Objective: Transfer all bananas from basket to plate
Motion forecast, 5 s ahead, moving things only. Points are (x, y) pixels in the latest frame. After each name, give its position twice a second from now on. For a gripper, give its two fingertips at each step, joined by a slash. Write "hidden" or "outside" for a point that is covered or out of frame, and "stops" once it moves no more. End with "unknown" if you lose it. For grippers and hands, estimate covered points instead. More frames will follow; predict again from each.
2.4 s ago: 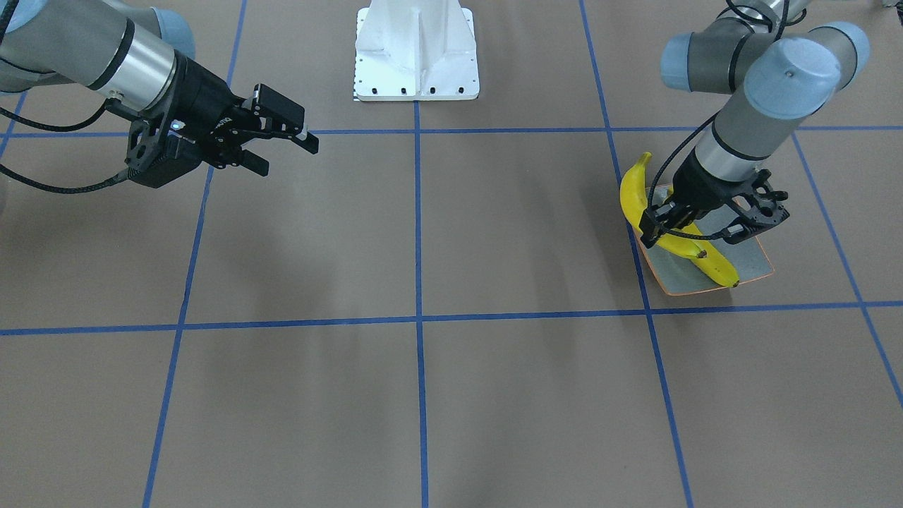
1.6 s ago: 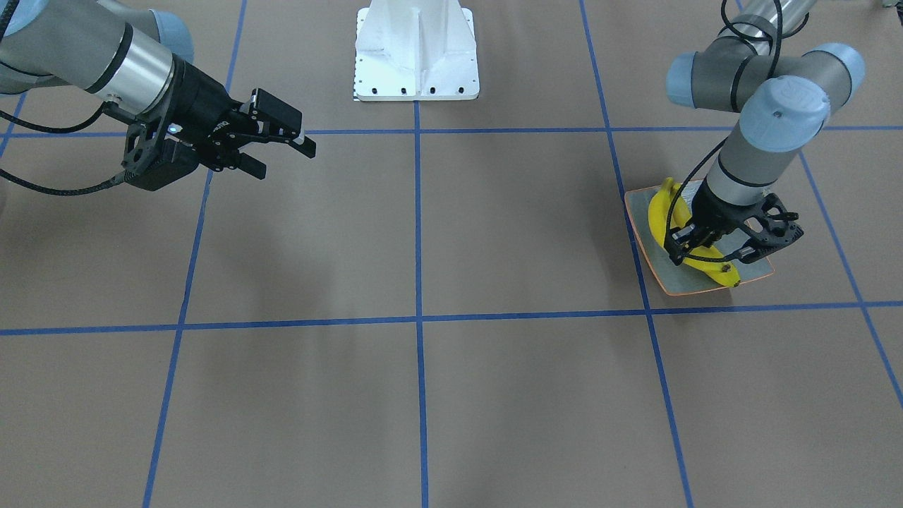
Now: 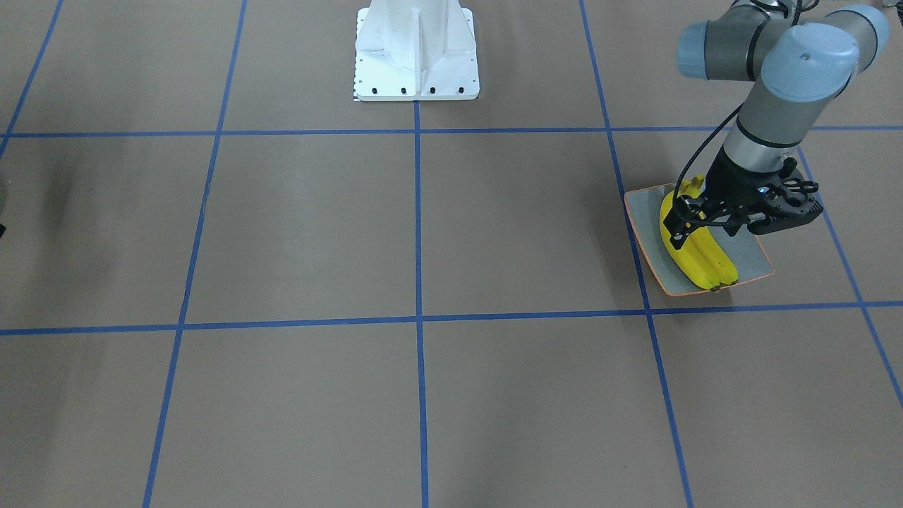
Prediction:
robot's left gripper: (726, 234)/(676, 245) (723, 232)/(673, 243) (717, 231)/(668, 243) (714, 231)/(666, 243) (708, 229)/(660, 242) (705, 230)/(657, 242) (701, 229)/(654, 241) (697, 229)/(650, 241) (696, 229)/(649, 241) (690, 227)/(643, 239) (686, 226)/(640, 238)
robot's right gripper: (0, 234)/outside outside outside outside outside outside outside outside outside outside outside

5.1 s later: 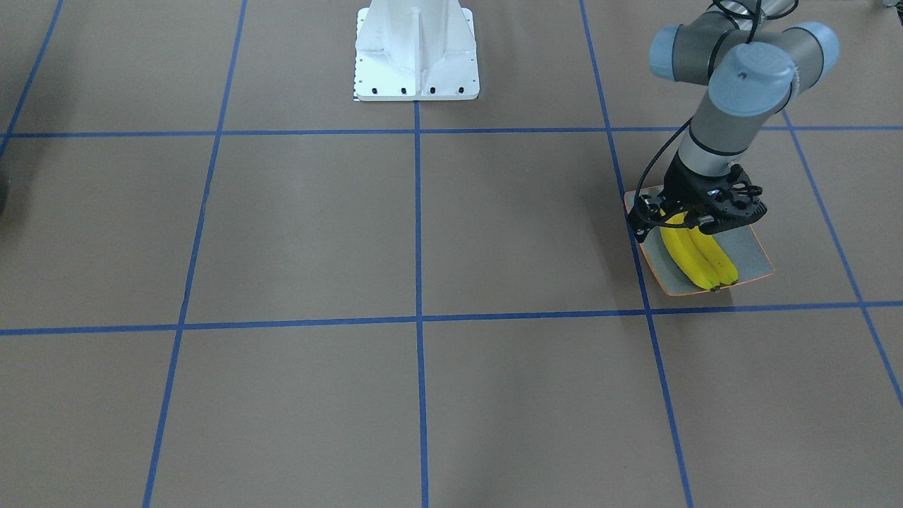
bright lemon-yellow banana: hidden hidden hidden hidden hidden hidden hidden hidden hidden (171, 169) (262, 148)
robot's left gripper: (686, 226)/(639, 238) (685, 226)/(638, 238) (684, 226)/(637, 238) (684, 226)/(637, 238) (683, 226)/(637, 237) (680, 225)/(634, 236) (677, 226)/(630, 237) (644, 230)/(595, 237) (575, 211)/(524, 209) (501, 173)/(453, 160) (468, 142)/(424, 121)
robot's right gripper: outside outside outside outside outside outside outside outside outside (150, 215)/(126, 228) (274, 189)/(253, 202)

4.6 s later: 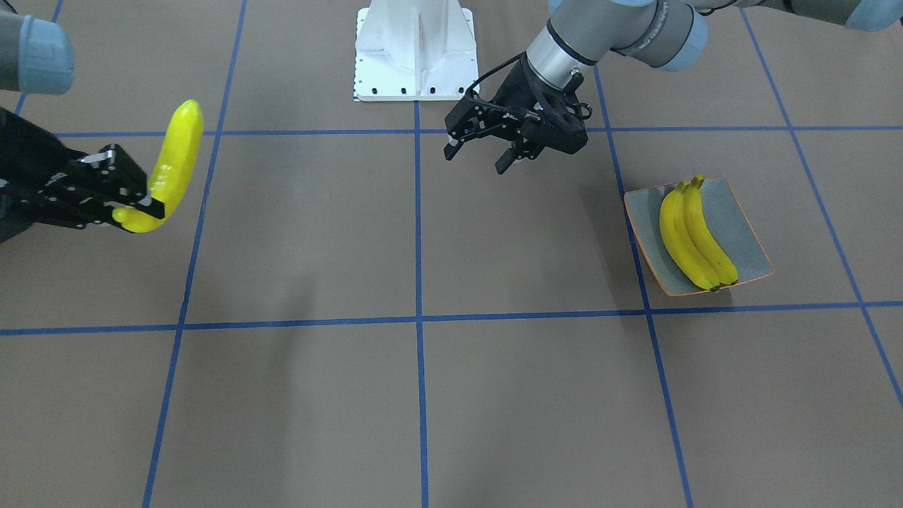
bright lemon-yellow banana: (171, 169) (273, 146) (329, 128) (351, 115) (372, 102) (373, 101) (374, 100) (374, 99) (374, 98) (416, 122) (472, 155)
robot's left gripper: (496, 169)/(449, 155) (465, 138)/(422, 116) (447, 109)/(407, 84) (423, 92)/(383, 67) (402, 95)/(362, 73) (393, 100)/(352, 78) (387, 102)/(348, 83) (378, 100)/(352, 88) (376, 98)/(357, 90) (379, 102)/(360, 95) (410, 136)/(392, 133)
robot's right gripper: (167, 212)/(143, 225) (284, 187)/(263, 199) (339, 157)/(319, 172) (363, 141)/(344, 158) (376, 137)/(356, 155) (378, 135)/(358, 153) (378, 133)/(359, 151) (379, 135)/(360, 152) (386, 130)/(355, 156) (391, 115)/(345, 153) (370, 122)/(323, 159)

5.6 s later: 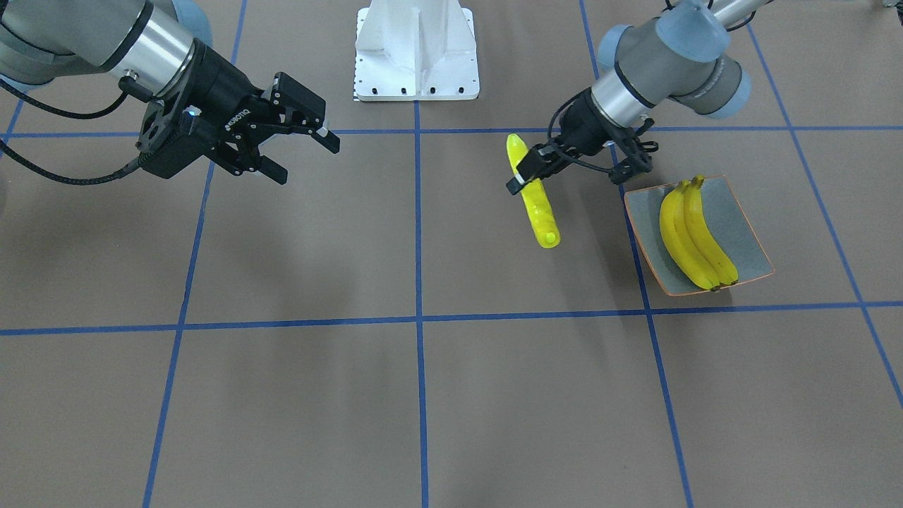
bright lemon-yellow banana: (533, 192) (583, 204) (632, 215) (654, 222) (666, 226) (664, 234) stops
robot's left gripper: (521, 186)/(508, 189) (586, 199)/(576, 205) (621, 209)/(612, 217) (659, 217)/(648, 223) (657, 217)/(646, 223) (660, 218)/(648, 225) (672, 213)/(647, 226) (685, 211)/(661, 223) (704, 213)/(681, 222) (716, 238)/(688, 240) (741, 246)/(695, 251)
robot's right gripper: (337, 150)/(289, 179) (326, 167)/(279, 192) (323, 175)/(275, 198) (323, 175)/(275, 198) (323, 177)/(275, 200) (322, 180)/(274, 202) (319, 185)/(271, 207) (270, 199)/(221, 217) (112, 233)/(61, 247) outside outside

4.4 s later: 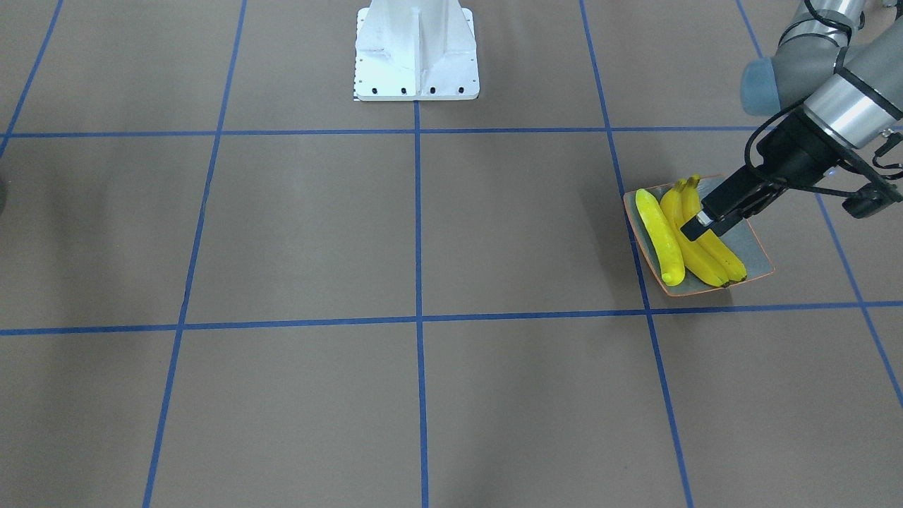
robot's left gripper: (711, 233)/(685, 236) (740, 247)/(697, 252) (726, 241)/(677, 247) (702, 237)/(653, 241) (688, 236)/(638, 239) (687, 236)/(637, 239) (681, 235)/(631, 237) (677, 236)/(628, 238) (675, 237)/(625, 239) (671, 236)/(621, 238) (666, 236)/(616, 237)

